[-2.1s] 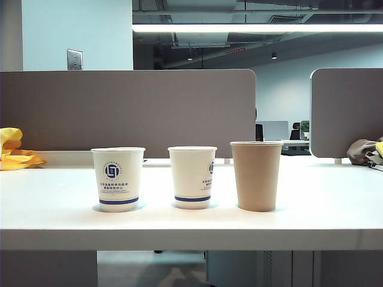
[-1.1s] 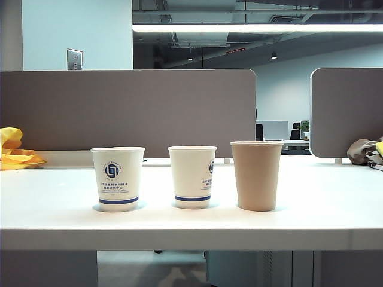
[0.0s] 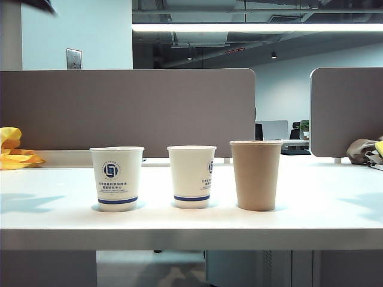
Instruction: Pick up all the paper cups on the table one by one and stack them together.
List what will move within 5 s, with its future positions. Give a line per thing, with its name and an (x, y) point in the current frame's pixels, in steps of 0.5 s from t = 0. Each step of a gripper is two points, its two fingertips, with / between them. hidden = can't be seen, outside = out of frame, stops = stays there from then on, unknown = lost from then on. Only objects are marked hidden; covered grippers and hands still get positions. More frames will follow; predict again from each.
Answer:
white paper cup with blue logo: (118, 179) (118, 179) (118, 179) (118, 179) (117, 179) (116, 178) (114, 179) (121, 164) (133, 132) (141, 83) (141, 76)
brown paper cup: (257, 175) (257, 175) (257, 175) (257, 175) (257, 175) (257, 175) (257, 175) (255, 166) (246, 140) (215, 89) (198, 131)
robot's left gripper: (55, 10)/(57, 9) (72, 87)/(84, 78) (74, 121)/(88, 111) (81, 144)/(95, 135) (80, 157)/(95, 148) (82, 163)/(97, 154) (89, 168)/(103, 159) (100, 169)/(103, 167) (114, 134)/(116, 132) (124, 81)/(126, 80) (124, 77)/(126, 75)
robot's right gripper: outside (278, 70)/(295, 80) (273, 99)/(290, 107) (287, 114)/(305, 121) (276, 130)/(294, 137) (277, 143)/(294, 149) (265, 153)/(275, 157) (267, 159)/(268, 159) (265, 133)/(266, 133) (225, 74)/(227, 75) (214, 111)/(215, 111)

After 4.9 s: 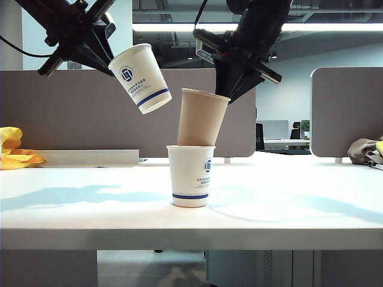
white paper cup with blue logo: (141, 78) (146, 77) (166, 99) (182, 93) (189, 109) (196, 129) (204, 159) stops
white paper cup with blue logo: (190, 175) (190, 176) (189, 176) (199, 178) (201, 178) stops
brown paper cup: (200, 122) (190, 164) (189, 167) (199, 167) (201, 168) (203, 168) stops
robot's left gripper: (124, 78)/(125, 76) (127, 71)/(129, 69) (150, 98)/(152, 97) (167, 94)/(168, 92) (166, 107)/(168, 105) (174, 125)/(183, 117) (176, 113)/(190, 101) (174, 111)/(179, 106) outside outside outside
robot's right gripper: (213, 110)/(214, 110) (202, 113)/(222, 121) (219, 76)/(237, 82) (220, 71)/(238, 77) (220, 71)/(238, 77) (222, 63)/(240, 70) (226, 67)/(243, 73) (228, 85)/(228, 85) outside outside outside

